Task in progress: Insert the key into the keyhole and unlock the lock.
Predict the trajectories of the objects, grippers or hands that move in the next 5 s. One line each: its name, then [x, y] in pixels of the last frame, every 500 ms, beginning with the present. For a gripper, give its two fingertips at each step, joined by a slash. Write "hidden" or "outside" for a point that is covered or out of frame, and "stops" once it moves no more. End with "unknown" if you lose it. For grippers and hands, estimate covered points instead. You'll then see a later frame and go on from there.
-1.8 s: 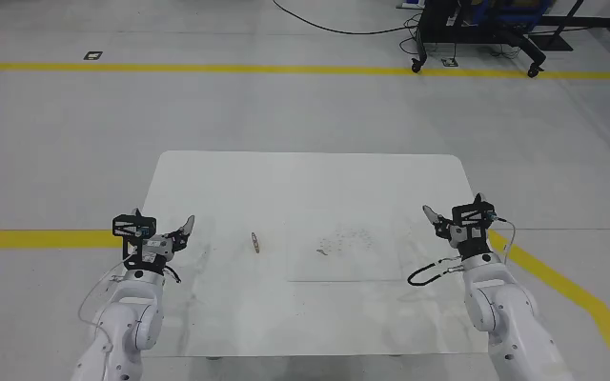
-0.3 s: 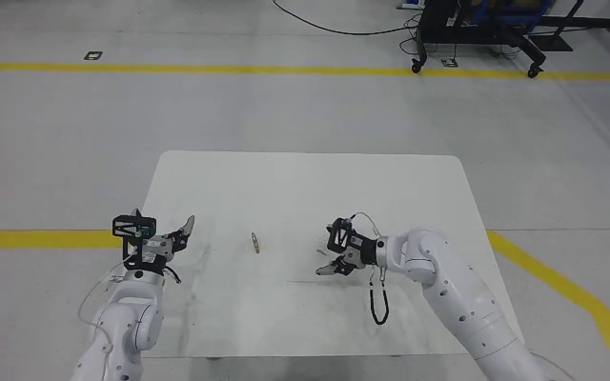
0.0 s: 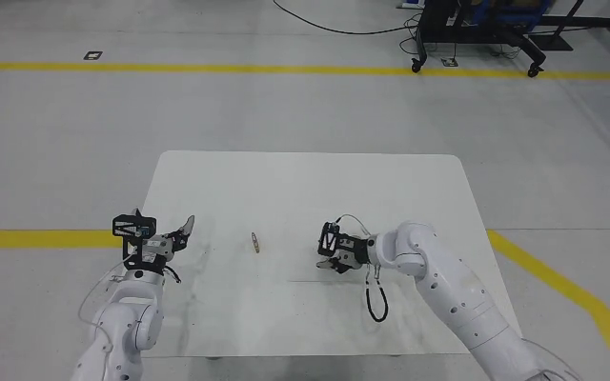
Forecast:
small silver key: hidden hidden [320, 242] [319, 228] [319, 216] [328, 208] [332, 203] [329, 202] [324, 204] [318, 209] [317, 211]
robot's left gripper: [137, 212]/[198, 219] [137, 212]/[198, 219] [137, 212]/[198, 219] [137, 212]/[198, 219] [150, 207]/[208, 215] [248, 203]/[232, 184] [261, 199]/[272, 200] [276, 195]/[321, 240] [276, 191]/[317, 229] [279, 193]/[317, 228] [271, 187]/[308, 217]
robot's right gripper: [317, 269]/[324, 241] [317, 251]/[317, 249] [319, 242]/[319, 241] [313, 221]/[313, 220] [315, 214]/[315, 213] [337, 193]/[337, 193] [328, 194]/[328, 194] [333, 188]/[333, 188] [326, 195]/[326, 195] [319, 199]/[319, 199] [317, 202]/[317, 202]

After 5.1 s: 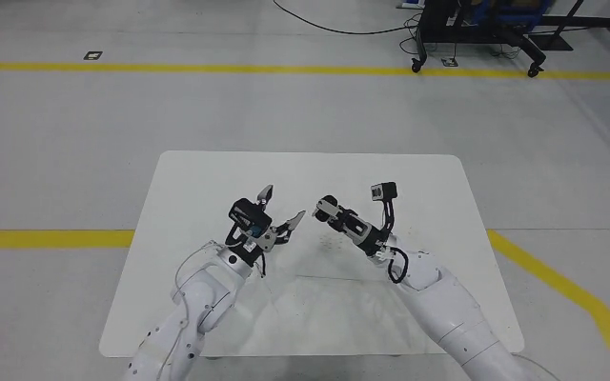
small silver key: [316, 211] [313, 212] [312, 210] [312, 206] [311, 205] [304, 209] [298, 210] [296, 209] [296, 212] [302, 228] [307, 238]
robot's left gripper: [270, 187]/[307, 216] [274, 191]/[315, 228] [268, 187]/[308, 218] [251, 183]/[302, 217] [272, 211]/[269, 209] [282, 212]/[295, 219] [295, 211]/[300, 213] [299, 214]/[299, 214] [285, 201]/[285, 201] [287, 207]/[287, 207] [301, 237]/[302, 237]
robot's right gripper: [317, 202]/[317, 202] [315, 203]/[314, 204] [312, 206]/[312, 206] [320, 201]/[320, 201] [318, 200]/[318, 200] [305, 208]/[305, 208] [303, 209]/[303, 209] [302, 211]/[302, 211] [309, 209]/[301, 214] [303, 220]/[307, 218] [324, 227]/[325, 222]

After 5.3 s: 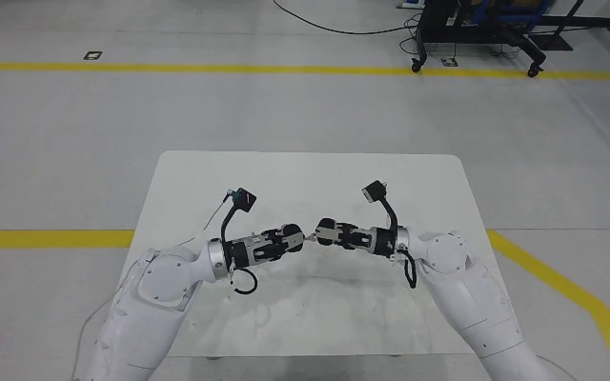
small silver key: [309, 238] [310, 238] [317, 231] [337, 212] [354, 199] stops
brass padlock: [255, 243] [255, 243] [255, 243] hidden hidden hidden [255, 243] hidden hidden hidden [292, 222]
robot's left gripper: [305, 236]/[305, 236] [306, 237]/[306, 237] [302, 234]/[304, 234] [285, 228]/[307, 244] [244, 215]/[288, 235] [224, 238]/[277, 252] [243, 238]/[268, 243] [255, 237]/[259, 238] [255, 241]/[256, 242] [273, 229]/[274, 230] [286, 219]/[287, 219]
robot's right gripper: [316, 232]/[317, 231] [311, 239]/[311, 237] [312, 236]/[312, 236] [359, 197]/[359, 197] stops

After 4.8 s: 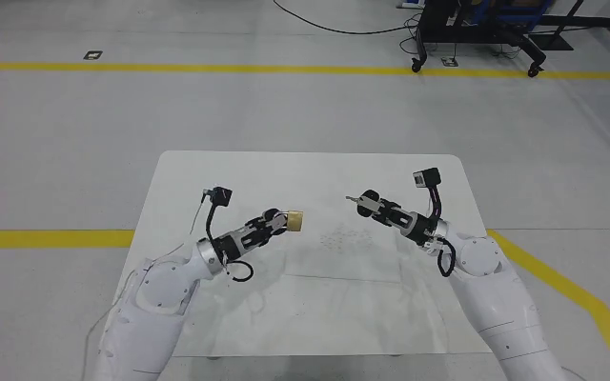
small silver key: [354, 199] [346, 201] [315, 186] [305, 195] [294, 205] [292, 214] [311, 212] [324, 208] stops
brass padlock: [291, 221] [294, 224] [293, 242] [292, 241] [291, 239] [280, 238] [286, 226] [295, 212] [298, 200] [302, 189] [304, 184]
robot's left gripper: [286, 217]/[286, 217] [289, 220]/[289, 220] [289, 238]/[289, 237] [277, 226]/[276, 225] [288, 235]/[287, 235] [283, 225]/[283, 225] [294, 220]/[294, 220] [300, 210]/[300, 210] [308, 185]/[308, 184] [307, 180]/[307, 179] [309, 177]/[309, 176]
robot's right gripper: [357, 199]/[357, 199] [350, 201]/[350, 201] [320, 186]/[319, 186] [299, 212]/[299, 212] [297, 205]/[297, 205] [295, 218]/[294, 218] [309, 211]/[308, 212] [327, 206]/[327, 207] [327, 215]/[327, 216] [324, 217]/[324, 217] [328, 201]/[328, 201]

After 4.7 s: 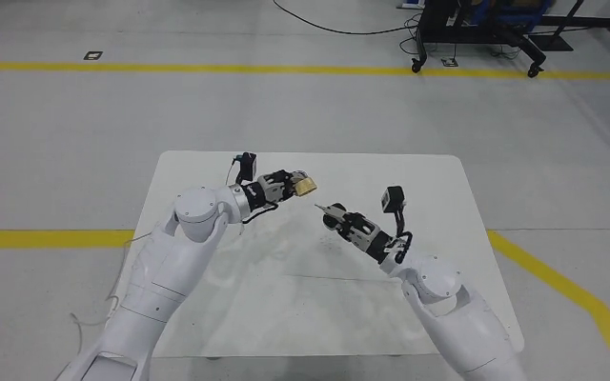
small silver key: [322, 208] [322, 205] [322, 203] [321, 200] [319, 200] [319, 198] [318, 195] stops
robot's left gripper: [306, 176]/[306, 176] [311, 177]/[311, 176] [312, 176]/[312, 176] [313, 179]/[313, 179] [313, 180]/[313, 180] [317, 184]/[317, 184] [313, 182]/[313, 181] [306, 178]/[306, 178] [309, 184]/[309, 184] [313, 184]/[312, 184] [314, 185]/[314, 184]
robot's right gripper: [325, 208]/[325, 208] [324, 200]/[324, 201] [327, 198]/[327, 198] [324, 198]/[324, 199] [320, 200]/[320, 200] [319, 196]/[319, 196] [323, 188]/[322, 208] [327, 186]/[325, 212] [343, 175]/[335, 185] [324, 184]/[324, 185] [320, 183]/[320, 183]

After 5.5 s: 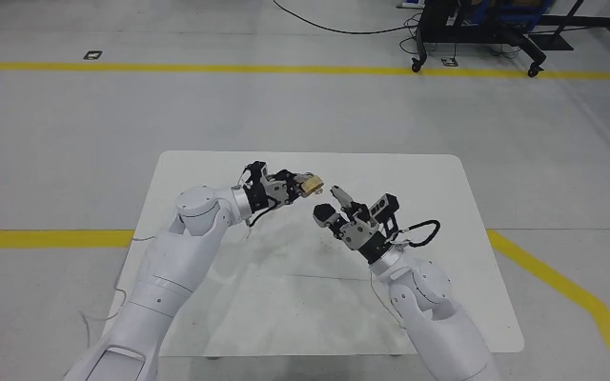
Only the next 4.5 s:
small silver key: [317, 190] [320, 193] [321, 193] [326, 190] [328, 185] [329, 182] [326, 199] [328, 245] [315, 257] [308, 251]
brass padlock: [310, 184] [314, 186] [315, 186] [318, 182] [317, 175] [317, 170] [320, 185] [328, 232] [318, 246] [314, 240]
robot's left gripper: [314, 178]/[314, 178] [318, 181]/[318, 180] [320, 182]/[320, 182] [321, 181]/[321, 180] [314, 172]/[314, 172] [309, 164]/[309, 164] [314, 171]/[314, 171] [326, 225]/[326, 225] [311, 236]/[335, 237] [305, 168]/[338, 182]
robot's right gripper: [336, 185]/[315, 210] [328, 184]/[312, 204] [322, 191]/[321, 191] [327, 186]/[327, 186] [328, 181]/[328, 181] [332, 181]/[332, 182] [433, 155]/[377, 179] [472, 155]/[410, 176] stops

